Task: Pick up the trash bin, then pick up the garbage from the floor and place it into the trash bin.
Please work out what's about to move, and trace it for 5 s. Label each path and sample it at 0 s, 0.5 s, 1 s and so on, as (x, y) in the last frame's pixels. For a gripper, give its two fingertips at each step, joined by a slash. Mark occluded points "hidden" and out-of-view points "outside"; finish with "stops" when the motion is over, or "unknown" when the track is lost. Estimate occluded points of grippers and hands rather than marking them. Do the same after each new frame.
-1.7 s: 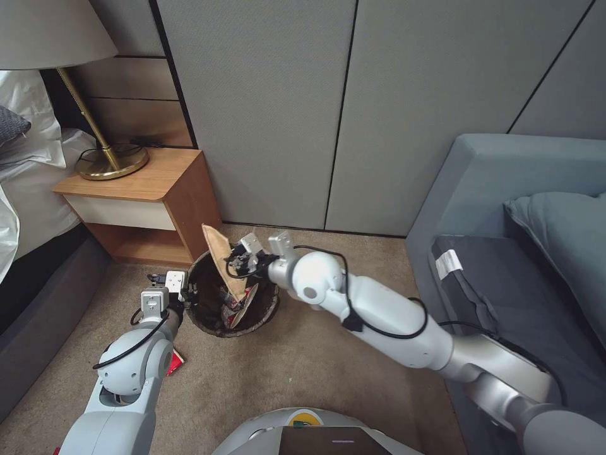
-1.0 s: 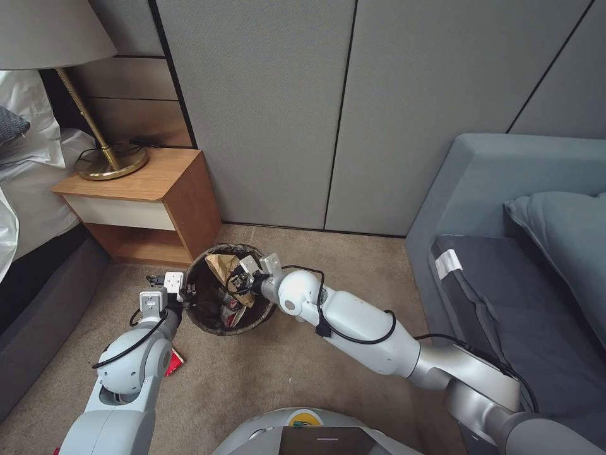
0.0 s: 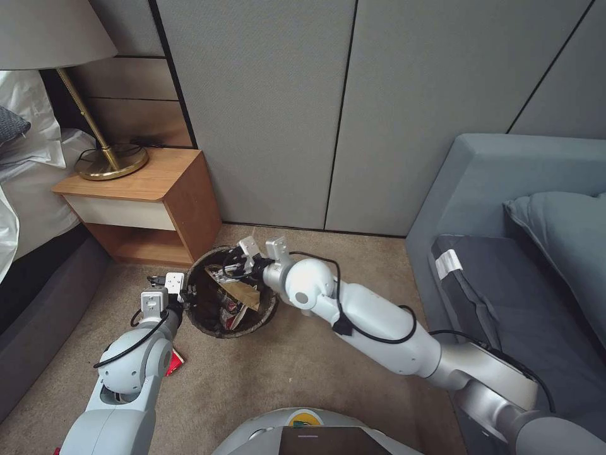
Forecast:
crushed red and white paper cup: (168, 360) (168, 360) (168, 360) (168, 360) (168, 360) (168, 359) (174, 353) (186, 343) (205, 330) hidden hidden
robot's right gripper: (238, 251)/(207, 268) (310, 197)/(279, 204) (459, 219)/(415, 218) (477, 264)/(430, 256) (472, 266)/(425, 260) (461, 265)/(416, 260) (461, 262)/(417, 257) (459, 262)/(415, 257) (457, 263)/(414, 258) (453, 264)/(411, 260) (452, 265)/(410, 260)

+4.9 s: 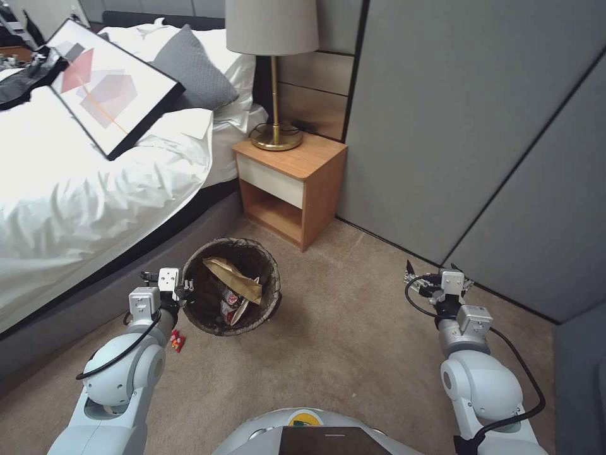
crushed red and white paper cup: hidden hidden (300, 300) (329, 305) (348, 309) stops
small red candy wrapper: (176, 340) hidden hidden hidden hidden (281, 298) stops
robot's right gripper: (452, 265)/(410, 260) (453, 264)/(410, 260) (452, 264)/(410, 260) (452, 265)/(409, 260) (451, 265)/(408, 260) (455, 253)/(411, 248) (404, 245)/(371, 242) (351, 274)/(324, 275) (359, 291)/(332, 292) (359, 300)/(332, 301) (357, 305)/(331, 307)

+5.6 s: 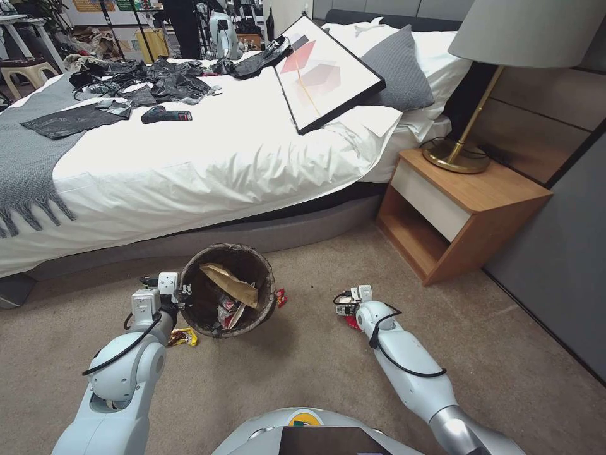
crushed red and white paper cup: (352, 311) (351, 307) (354, 293) (358, 275) (351, 240) (295, 218) (216, 223) (187, 248) (204, 268) (216, 278) (225, 285)
robot's right gripper: (364, 307)/(339, 308) (357, 307)/(341, 307) (351, 299)/(345, 300) (358, 275)/(358, 275) (353, 237)/(353, 237) (302, 206)/(302, 206) (214, 216)/(214, 216) (186, 257)/(185, 257) (202, 274)/(202, 274) (216, 280)/(216, 280) (224, 276)/(215, 282)

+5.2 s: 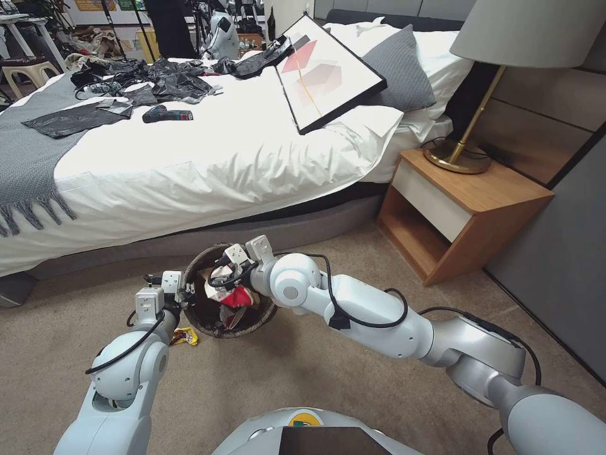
crushed red and white paper cup: (228, 288) (223, 309) stops
small red candy wrapper: hidden (281, 298) (281, 298) (281, 298) (281, 298) hidden (288, 298) (306, 297) (323, 299) (331, 300) (331, 300)
robot's right gripper: (224, 270)/(207, 281) (232, 247)/(198, 266) (295, 194)/(261, 205) (452, 225)/(410, 222) (472, 255)/(426, 249) (449, 260)/(407, 254) (448, 261)/(406, 255) (441, 261)/(400, 255) (441, 261)/(400, 256) (439, 268)/(398, 262) (400, 252)/(366, 249)

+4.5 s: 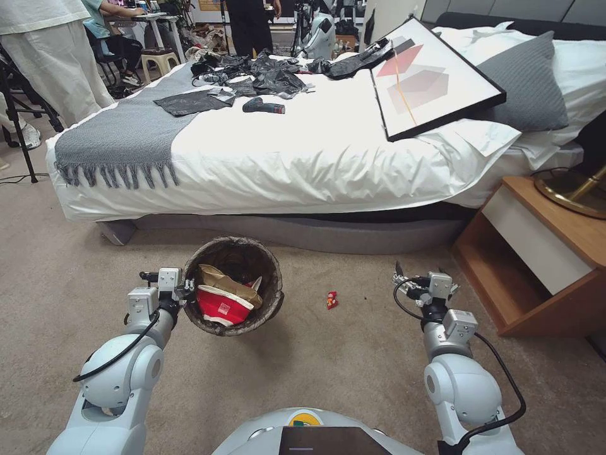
robot's right gripper: (439, 268)/(398, 262) (400, 252)/(366, 249) (361, 254)/(333, 253) (357, 277)/(330, 277) (355, 288)/(329, 289) (349, 284)/(324, 286) (348, 290)/(324, 291) (344, 294)/(320, 297) (342, 300)/(318, 303) (335, 311)/(320, 313) (328, 318)/(327, 318)

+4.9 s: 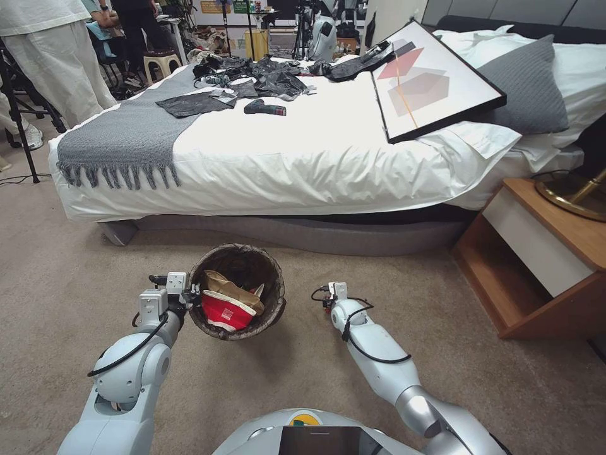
small red candy wrapper: (329, 305) (333, 308) (342, 306) (346, 277) (328, 244) (279, 235) (222, 249) (226, 282) (228, 292) (227, 296) (233, 295)
robot's right gripper: (329, 316)/(325, 317) (332, 318)/(332, 318) (340, 299)/(340, 299) (344, 265)/(344, 265) (328, 228)/(328, 228) (270, 216)/(270, 216) (213, 236)/(213, 236) (218, 270)/(218, 270) (221, 283)/(221, 283) (222, 287)/(221, 287) (231, 280)/(215, 289)

